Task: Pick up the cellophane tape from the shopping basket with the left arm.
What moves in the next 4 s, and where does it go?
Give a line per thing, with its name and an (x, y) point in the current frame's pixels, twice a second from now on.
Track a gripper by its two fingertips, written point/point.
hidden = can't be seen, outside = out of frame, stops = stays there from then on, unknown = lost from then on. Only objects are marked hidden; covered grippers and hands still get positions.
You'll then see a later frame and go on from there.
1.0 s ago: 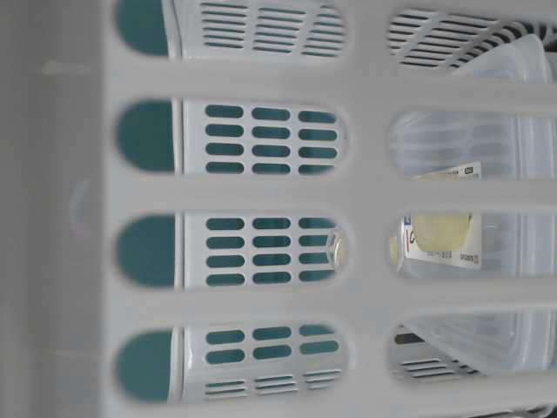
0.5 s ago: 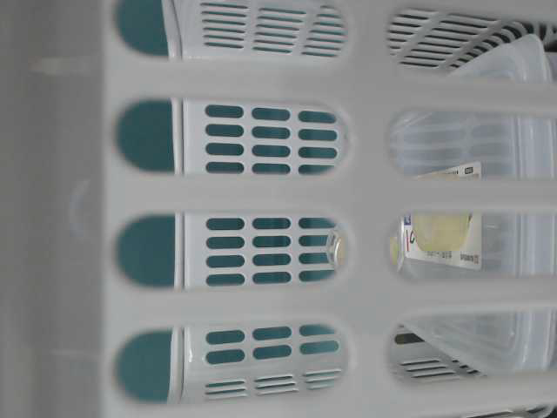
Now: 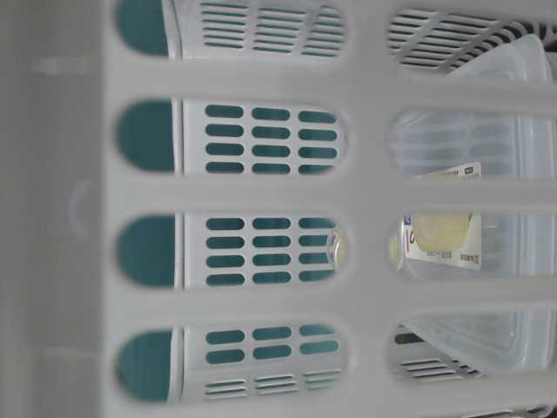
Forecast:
yellowish cellophane tape roll: (441, 212) (441, 212) (441, 212) (441, 212) (438, 210) (301, 192) hidden hidden (106, 217)
black robot gripper: (124, 381)/(117, 369) (234, 292)/(226, 266) (369, 233)/(360, 223) (461, 207)/(444, 202) (472, 214)/(458, 206) (317, 197)/(309, 186) outside outside (113, 221)/(107, 209)

